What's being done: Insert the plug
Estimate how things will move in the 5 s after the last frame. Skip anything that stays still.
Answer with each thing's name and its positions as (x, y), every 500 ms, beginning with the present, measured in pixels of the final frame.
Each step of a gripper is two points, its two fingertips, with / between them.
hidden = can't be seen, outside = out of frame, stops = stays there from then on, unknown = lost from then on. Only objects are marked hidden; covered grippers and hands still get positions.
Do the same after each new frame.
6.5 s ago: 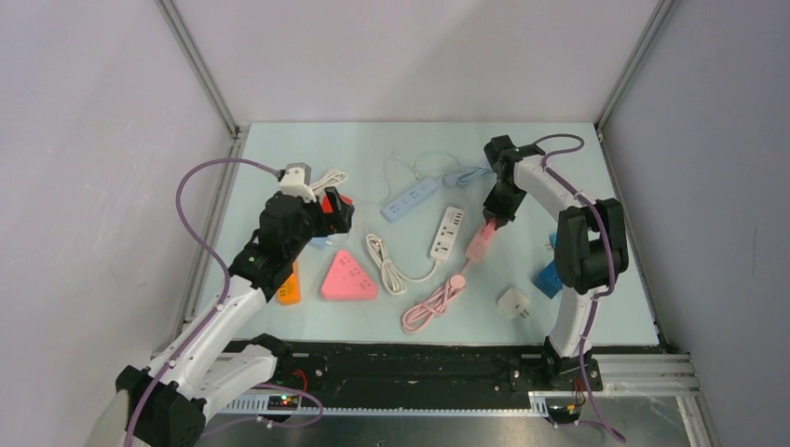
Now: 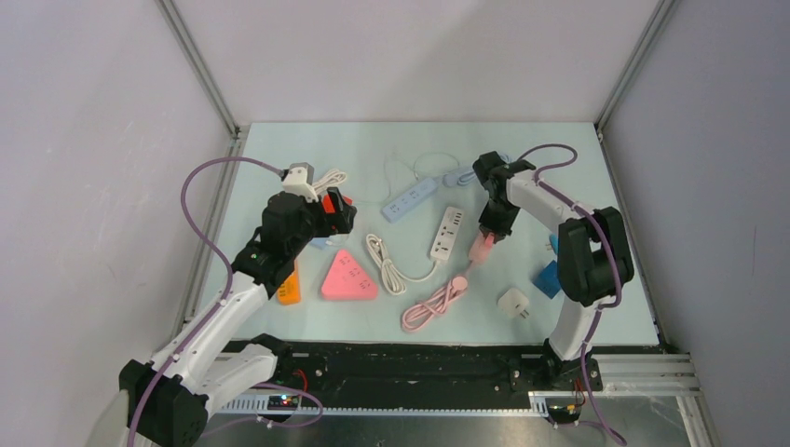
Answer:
pink plug adapter: (488, 237) (483, 231) (479, 226) (467, 220) (424, 213) (410, 211) (408, 208) (408, 210) (406, 213) (410, 211) (458, 213)
robot's left gripper: (321, 210)/(353, 208) (321, 210)/(353, 208) (322, 212)/(354, 210) (330, 215)/(361, 214) (359, 207)/(382, 210) (386, 209)/(397, 216) (388, 216)/(391, 217) (377, 211)/(390, 226) (386, 214)/(390, 218) (379, 215)/(382, 218) (360, 209)/(371, 212)
robot's right gripper: (491, 238)/(496, 240) (495, 222)/(499, 224) (491, 231)/(496, 233) (460, 216)/(464, 218) (418, 220)/(421, 221) (403, 217)/(405, 217) (403, 214)/(404, 214) (403, 216)/(404, 216) (401, 221)/(402, 221) (403, 219)/(404, 219) (448, 209)/(452, 212)

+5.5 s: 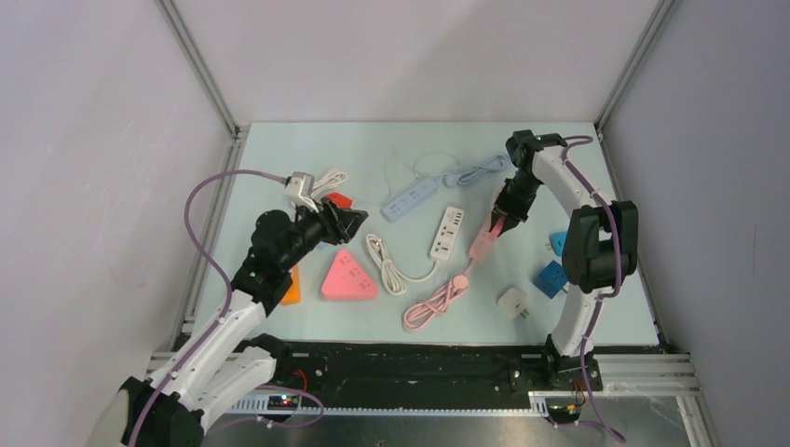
robot's left gripper: (351, 209)/(365, 212) (350, 212)/(365, 214) (350, 213)/(365, 214) (350, 213)/(365, 214) (354, 216)/(369, 218) (396, 218)/(412, 226) (457, 217)/(475, 234) (471, 219)/(491, 237) (476, 221)/(495, 239) (482, 222)/(501, 237) (487, 228)/(495, 233)
robot's right gripper: (494, 231)/(498, 234) (495, 230)/(499, 233) (492, 232)/(496, 235) (491, 232)/(495, 234) (492, 233)/(496, 236) (492, 234)/(496, 236) (491, 233)/(497, 236) (490, 231)/(497, 234) (490, 230)/(496, 234) (488, 217)/(500, 224) (496, 204)/(512, 214)

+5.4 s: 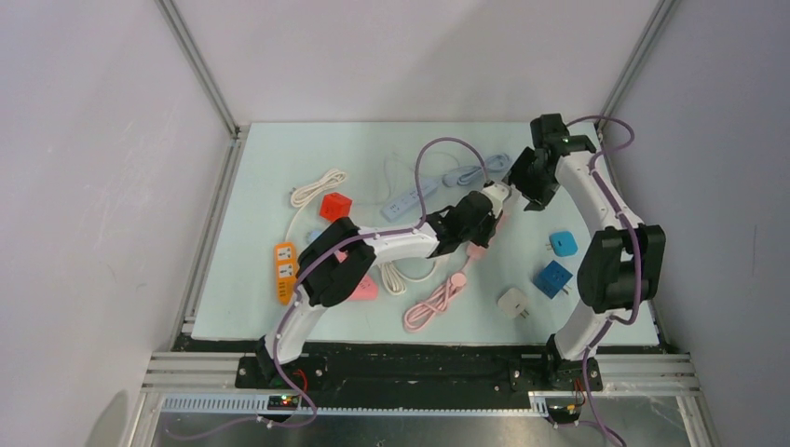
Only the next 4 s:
robot's left gripper: (490, 229)/(494, 231) (486, 226)/(490, 228) (486, 225)/(490, 227) (487, 226)/(492, 228) (489, 225)/(494, 227) (495, 228)/(500, 230) (494, 228)/(499, 229) (488, 227)/(507, 233) (463, 215)/(493, 226)
robot's right gripper: (506, 193)/(526, 207) (524, 205)/(543, 221) (513, 200)/(530, 215) (508, 199)/(516, 207) (509, 199)/(514, 205) (515, 196)/(522, 203) (525, 178)/(540, 197) (535, 164)/(553, 187) (531, 189)/(551, 211)

